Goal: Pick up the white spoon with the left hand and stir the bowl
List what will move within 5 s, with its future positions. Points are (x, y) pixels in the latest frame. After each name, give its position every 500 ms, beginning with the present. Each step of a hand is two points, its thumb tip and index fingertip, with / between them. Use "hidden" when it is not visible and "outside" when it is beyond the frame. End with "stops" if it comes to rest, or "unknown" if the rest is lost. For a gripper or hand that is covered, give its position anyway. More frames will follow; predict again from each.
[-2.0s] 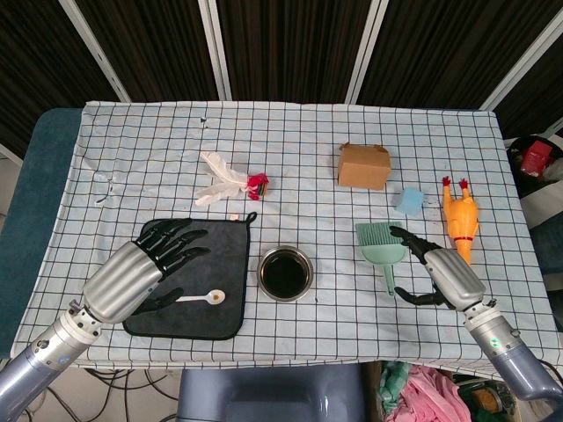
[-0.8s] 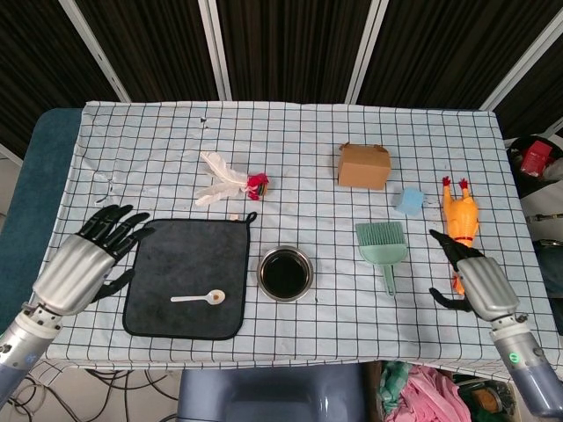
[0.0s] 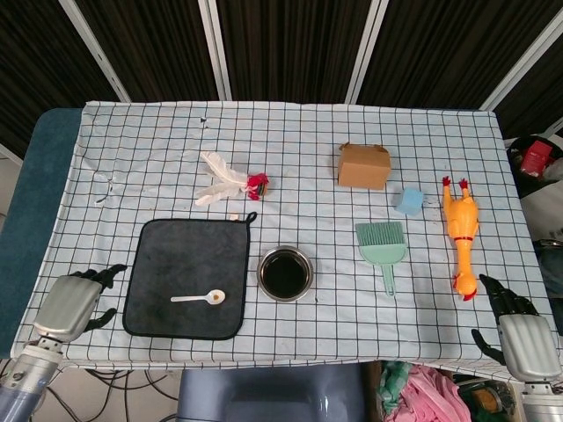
left robot hand: (115, 310)/(126, 266) (152, 303)/(161, 268) (165, 304)/(172, 277) (173, 305)/(180, 284) (175, 305)/(184, 287) (178, 305)/(186, 289) (178, 304)/(186, 290) (176, 303)/(183, 289) (174, 301)/(182, 288) (171, 298)/(180, 285) (170, 293)/(178, 279)
right robot hand: (473, 331)/(480, 276) (483, 329)/(493, 273) (487, 328)/(499, 272) (490, 326)/(504, 271) stops

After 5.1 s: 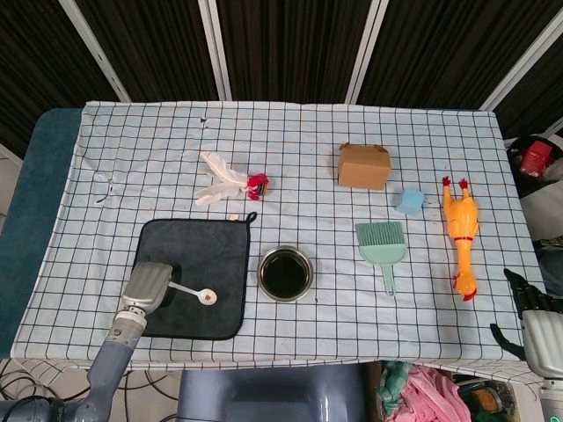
white spoon: (193, 292) (218, 258) (265, 216) hidden hidden hidden hidden hidden hidden hidden hidden
left robot hand: (170, 292)/(178, 278) (199, 254)/(209, 240) (262, 210)/(277, 200) (303, 232)/(322, 226) (300, 247)/(317, 241) (293, 255)/(309, 247) (292, 254)/(308, 246) (298, 259)/(314, 251) (307, 269)/(323, 261) (302, 278)/(319, 271) (289, 275)/(304, 267)
right robot hand: (492, 324)/(505, 270) (493, 326)/(507, 270) (493, 326)/(508, 270) (496, 324)/(513, 269) (497, 324)/(513, 270) (498, 324)/(514, 270) (498, 324)/(516, 270) (499, 324)/(518, 269) (501, 324)/(521, 269) (500, 324)/(518, 269) (497, 324)/(515, 269)

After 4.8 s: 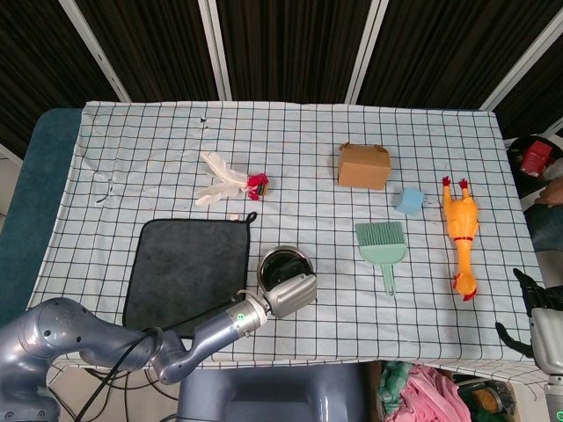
left robot hand: (293, 278)/(308, 270) (281, 268)/(296, 260) (285, 262)/(301, 254) (294, 257)/(312, 249) (310, 259)/(328, 251) (315, 269)/(333, 262) (307, 278)/(324, 270) (285, 268)/(301, 260) (291, 259)/(309, 251) (304, 261)/(322, 254) (315, 272)/(332, 265)
right robot hand: (497, 324)/(515, 269) (498, 324)/(515, 269) (500, 323)/(518, 269) (501, 322)/(521, 267) (503, 322)/(523, 267) (503, 321)/(522, 267) (501, 322)/(520, 267) (501, 323)/(519, 269) (503, 323)/(523, 269) stops

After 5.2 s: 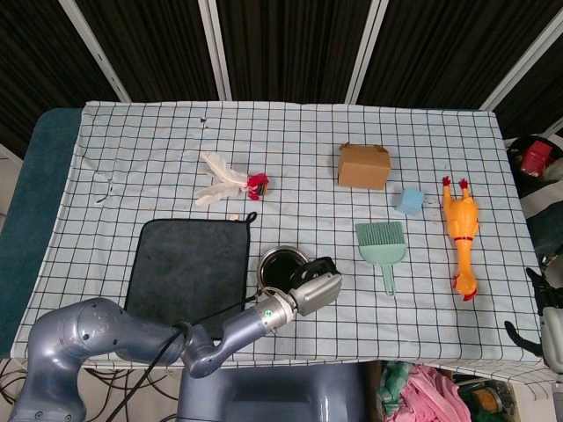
white spoon: hidden (298, 285) hidden hidden hidden hidden hidden hidden hidden hidden (283, 263)
left robot hand: (318, 277)/(335, 270) (310, 289)/(328, 282) (294, 284)/(311, 276) (285, 273)/(301, 264) (289, 263)/(306, 254) (300, 260)/(318, 251) (314, 274)/(332, 267) (298, 278)/(315, 270) (289, 266)/(306, 258) (285, 258)/(301, 249) (280, 253)/(304, 241)

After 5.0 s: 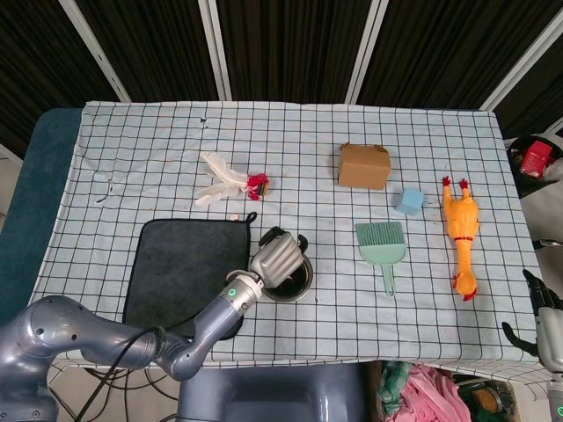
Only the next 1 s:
left robot hand: (280, 252)/(304, 241) (199, 241)/(211, 199) (101, 271)/(100, 215)
right robot hand: (503, 324)/(524, 271) (507, 325)/(526, 272) (498, 325)/(512, 271)

